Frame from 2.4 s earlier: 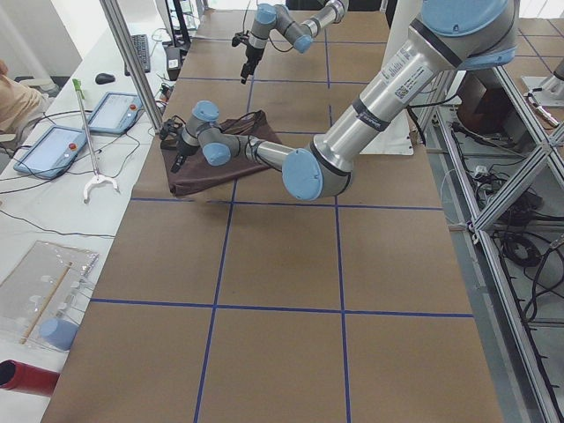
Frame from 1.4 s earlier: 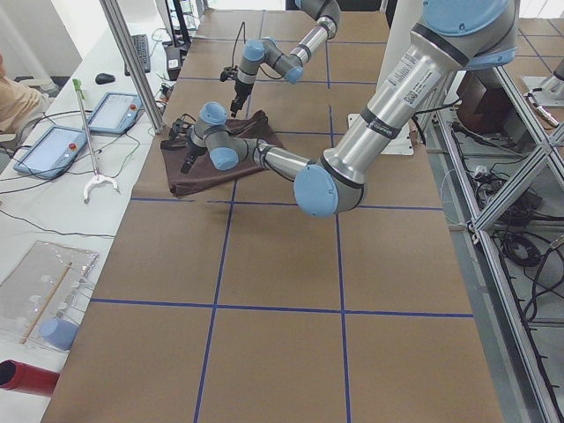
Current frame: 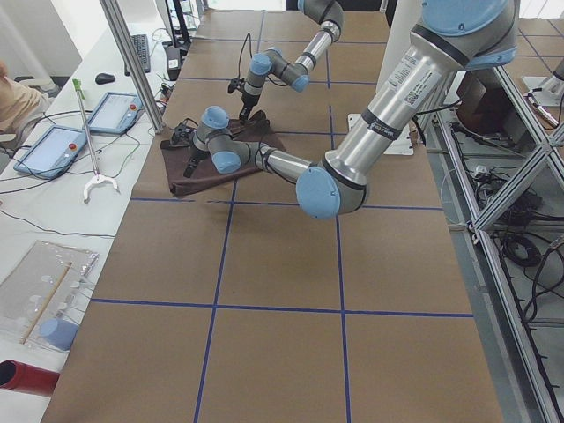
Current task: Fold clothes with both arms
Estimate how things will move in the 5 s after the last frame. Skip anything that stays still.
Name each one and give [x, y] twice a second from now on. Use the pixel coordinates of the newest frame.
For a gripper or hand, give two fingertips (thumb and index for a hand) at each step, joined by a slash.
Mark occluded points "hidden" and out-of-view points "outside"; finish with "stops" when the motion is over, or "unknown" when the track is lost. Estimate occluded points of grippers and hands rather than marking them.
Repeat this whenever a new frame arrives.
dark brown shirt: [219, 153] [219, 153] [222, 153] [249, 139] [262, 132] stops
hand on the left: outside [18, 69]/[20, 73] [27, 70]/[31, 75] [44, 75]/[49, 79] [49, 73]/[54, 78] [45, 68]/[51, 72] [42, 63]/[47, 67] [40, 61]/[45, 65] [37, 60]/[43, 63] stops
hand on the right: outside outside outside [53, 74]/[58, 85] [52, 71]/[55, 81] [51, 67]/[51, 76] [50, 62]/[47, 71] [47, 59]/[43, 65] [45, 56]/[40, 60] [42, 54]/[36, 55] [42, 53]/[36, 56]
robot's left gripper: [187, 176]/[195, 159] [187, 176]/[196, 160] [187, 176]/[196, 159] [189, 172]/[198, 155] [191, 170]/[200, 154] [192, 172]/[201, 156] [192, 174]/[201, 158] [193, 175]/[201, 159] [193, 175]/[202, 159] [195, 176]/[204, 159] [200, 169]/[208, 152]
robot's right gripper: [242, 125]/[245, 119] [243, 122]/[243, 122] [250, 118]/[250, 118] [286, 108]/[286, 108] [297, 107]/[298, 106] [301, 112]/[299, 103] [306, 116]/[302, 109] [303, 112]/[303, 112] [303, 108]/[303, 108] [307, 104]/[307, 104] [306, 103]/[305, 97]

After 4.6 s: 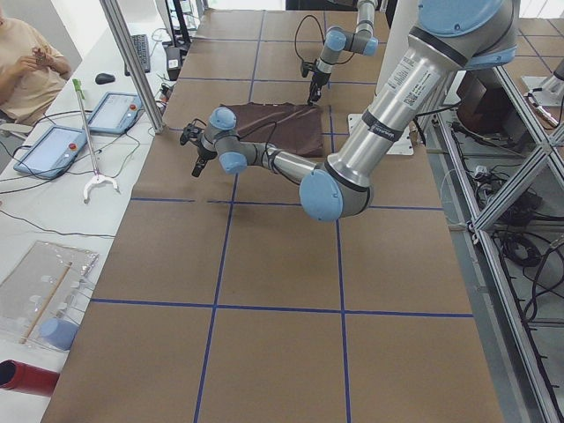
hand on the right: [41, 53]/[35, 54] [42, 54]/[36, 57] [42, 54]/[37, 59] [42, 55]/[38, 61] [42, 56]/[37, 61] [42, 57]/[36, 62] [44, 59]/[39, 64] stops
robot's left gripper: [195, 175]/[204, 159] [208, 164]/[215, 147] [265, 152]/[266, 133] [300, 153]/[297, 140] [310, 157]/[306, 144] [315, 158]/[312, 146] [318, 156]/[315, 145] [317, 150]/[316, 149] [317, 147]/[317, 147] stops
robot's right gripper: [309, 105]/[308, 104] [305, 100]/[303, 93] [301, 87]/[301, 82] [299, 85]/[300, 80] [298, 84]/[299, 80] [298, 84]/[299, 80] [298, 84]/[298, 80] [297, 86]/[298, 81] [297, 97]/[305, 92] [308, 109]/[316, 103] [310, 114]/[317, 107]

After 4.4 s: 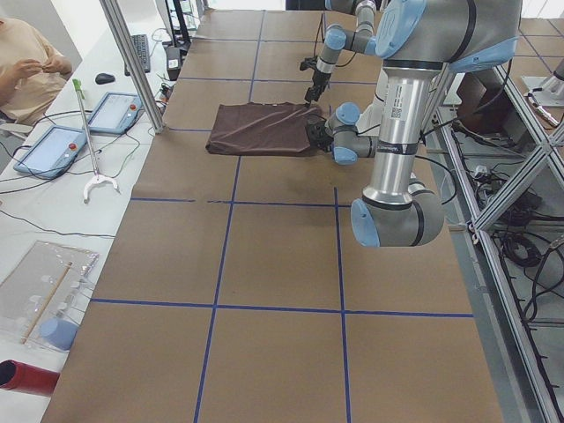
dark brown shirt: [264, 130] [264, 130] [264, 130] [264, 130] [264, 130] [271, 129] [279, 127] [280, 127] [275, 130] [270, 132] [267, 133]
hand on the left: [36, 62]/[43, 65] [37, 61]/[44, 64] [37, 60]/[44, 63] [38, 59]/[45, 62] [37, 60]/[44, 63] [37, 62]/[44, 65] [38, 63]/[45, 66] [36, 62]/[43, 65] [29, 57]/[36, 59] [25, 55]/[31, 57] [25, 58]/[32, 61]
robot's left gripper: [317, 145]/[317, 145] [317, 144]/[316, 143] [317, 144]/[317, 143] [317, 144]/[317, 144] [317, 143]/[317, 143] [325, 122]/[325, 122] [333, 110]/[333, 110] [318, 112]/[318, 112] [291, 118]/[291, 118] [262, 125]/[262, 125] [249, 136]/[248, 136]
robot's right gripper: [306, 106]/[314, 101] [309, 113]/[317, 107] [310, 115]/[318, 109] [311, 117]/[315, 114] [311, 115]/[311, 114] [312, 101]/[312, 101] [324, 87]/[324, 87] [303, 90]/[304, 89] [284, 96]/[284, 95] [275, 101]/[276, 101] [266, 109]/[267, 109]

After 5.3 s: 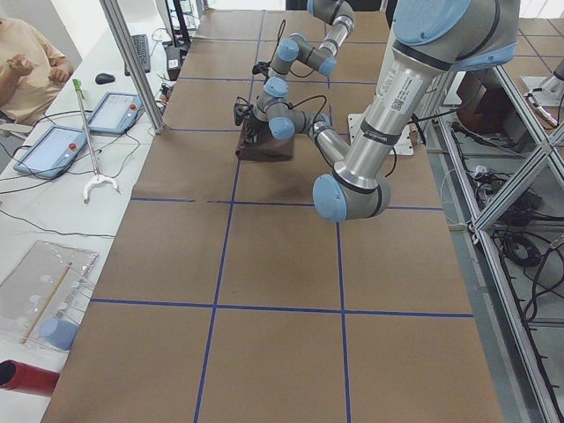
hand on the left: [26, 60]/[33, 64] [26, 59]/[33, 64] [27, 59]/[34, 63] [27, 57]/[31, 61] [19, 53]/[16, 52] [18, 52]/[15, 51] [25, 54]/[28, 56] [28, 55]/[36, 60] [23, 52]/[31, 57] [15, 44]/[20, 47] [7, 31]/[6, 25]
robot's left gripper: [246, 142]/[246, 142] [245, 151]/[245, 142] [245, 152]/[248, 135] [245, 152]/[248, 135] [245, 152]/[248, 135] [246, 151]/[249, 134] [248, 152]/[250, 135] [254, 154]/[257, 138] [244, 158]/[246, 143] [219, 167]/[221, 152] [213, 159]/[216, 144]
robot's right gripper: [261, 111]/[262, 110] [258, 111]/[262, 108] [262, 117]/[270, 107] [275, 127]/[278, 115] [265, 124]/[268, 111] [241, 115]/[246, 101] [221, 99]/[228, 87] [221, 96]/[227, 85] [221, 95]/[227, 85] [222, 96]/[228, 85] [226, 94]/[232, 84]

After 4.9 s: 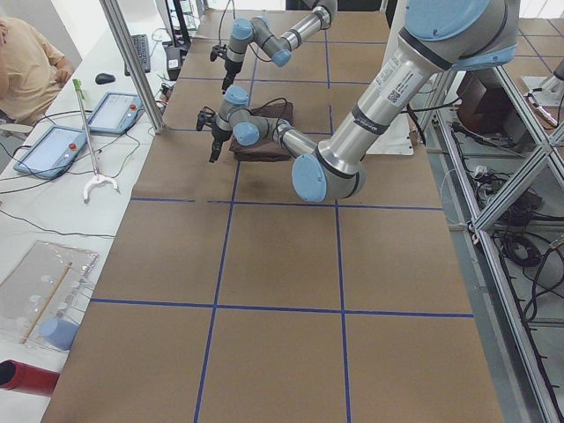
hand on the left: [4, 28]/[3, 22] [20, 45]/[22, 42] [35, 61]/[42, 62] [44, 71]/[52, 74] [44, 71]/[53, 75] [45, 70]/[54, 72] outside outside outside outside [42, 74]/[49, 78]
robot's left gripper: [212, 162]/[215, 147] [225, 153]/[231, 136] [232, 161]/[244, 146] [233, 219]/[247, 199] [248, 275]/[259, 248] [275, 307]/[283, 277] [271, 299]/[281, 270] [272, 303]/[282, 273] [271, 326]/[280, 296] [276, 313]/[284, 283] [282, 307]/[289, 276]
robot's right gripper: [225, 95]/[231, 84] [234, 79]/[237, 70] [253, 42]/[252, 34] [279, 22]/[279, 15] [301, 19]/[301, 11] [300, 11]/[302, 3] [296, 12]/[297, 4] stops

